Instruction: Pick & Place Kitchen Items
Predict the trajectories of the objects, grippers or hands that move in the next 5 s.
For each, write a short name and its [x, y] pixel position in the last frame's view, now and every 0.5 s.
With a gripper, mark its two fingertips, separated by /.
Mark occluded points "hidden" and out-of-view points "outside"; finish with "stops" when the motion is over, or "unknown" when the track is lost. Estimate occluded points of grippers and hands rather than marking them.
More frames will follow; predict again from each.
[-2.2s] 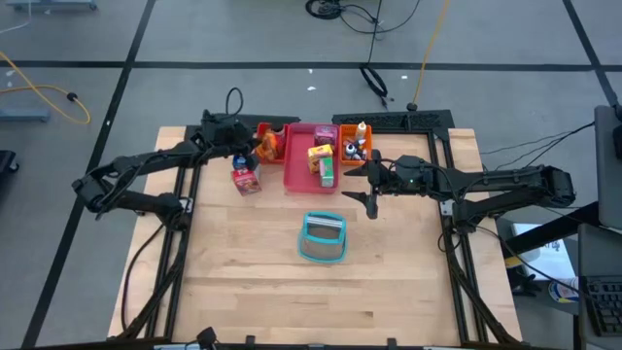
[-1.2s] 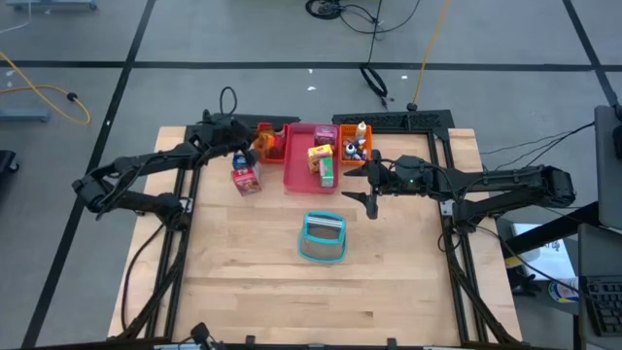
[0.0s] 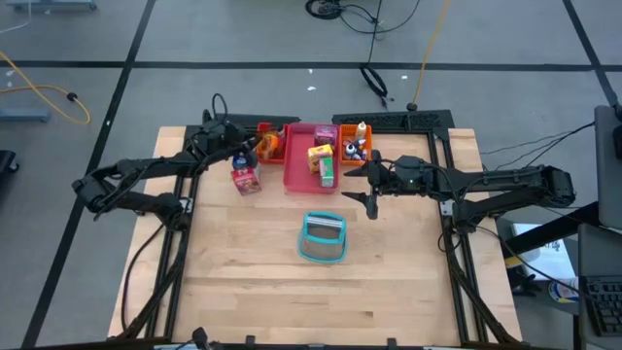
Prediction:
pink carton: [246, 181] [246, 181] [246, 181] [246, 181] [246, 180] [246, 179] [247, 178] [254, 175] [262, 172] [272, 164] [285, 153]
robot's left gripper: [259, 134]/[262, 137] [258, 127]/[263, 133] [257, 142]/[260, 149] [248, 152]/[251, 160] [249, 164]/[253, 172] [246, 174]/[250, 183] [243, 174]/[247, 182] [247, 180]/[247, 180] [255, 172]/[255, 172] [272, 155]/[272, 155] [288, 138]/[288, 138]

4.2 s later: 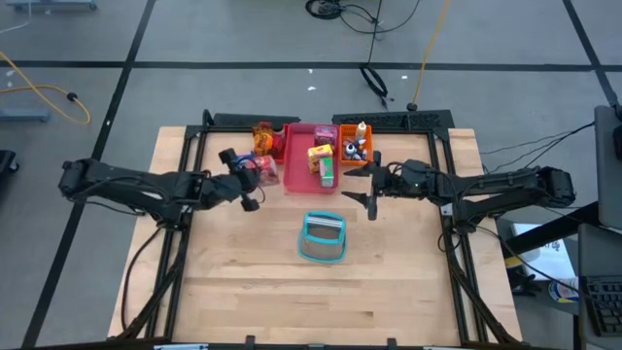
pink carton: [264, 171] [277, 160] [291, 149] [298, 144] stops
robot's left gripper: [261, 168]/[261, 168] [279, 146]/[279, 146] [295, 134]/[295, 134] [301, 130]/[301, 130] [302, 130]/[303, 135] [293, 127]/[296, 135] [267, 154]/[269, 162] [249, 159]/[252, 167] [242, 163]/[245, 171] [240, 162]/[243, 169] [241, 164]/[241, 164]

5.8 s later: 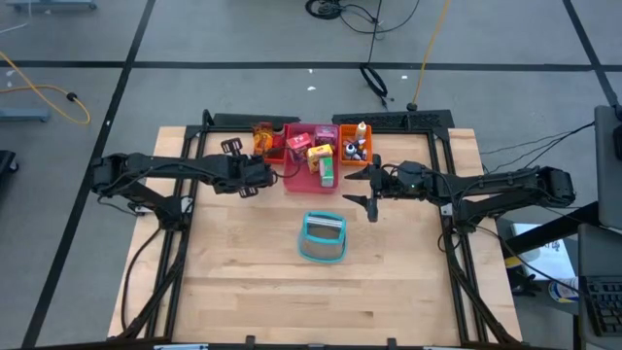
blue carton: hidden hidden hidden hidden [250, 168] [250, 169] [251, 170] [260, 168] [275, 165] [291, 162] [296, 167]
robot's left gripper: [245, 160]/[245, 160] [246, 161]/[247, 162] [244, 155]/[249, 166] [238, 148]/[243, 157] [243, 158]/[247, 167] [243, 159]/[247, 167] [240, 159]/[245, 168] [242, 165]/[242, 165] [256, 162]/[256, 162] [280, 159]/[280, 159] [290, 162]/[290, 162]

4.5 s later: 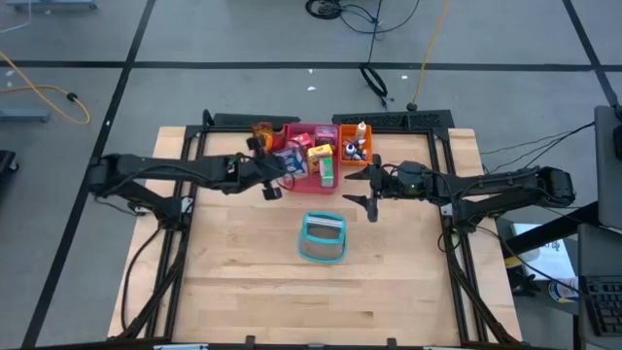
blue carton: [291, 162] [296, 167] [298, 170] stops
robot's left gripper: [280, 159]/[280, 159] [290, 162]/[290, 162] [289, 165]/[289, 167] [289, 163]/[290, 171] [279, 169]/[282, 178] [265, 191]/[267, 201] [253, 204]/[254, 214] stops
robot's right gripper: [343, 195]/[345, 178] [343, 196]/[345, 179] [344, 195]/[346, 179] [344, 195]/[346, 179] [352, 202]/[354, 187] [374, 203]/[376, 188] [374, 212]/[374, 197] [374, 212]/[374, 197] [389, 204]/[388, 188] [405, 197]/[404, 180] [404, 198]/[403, 180]

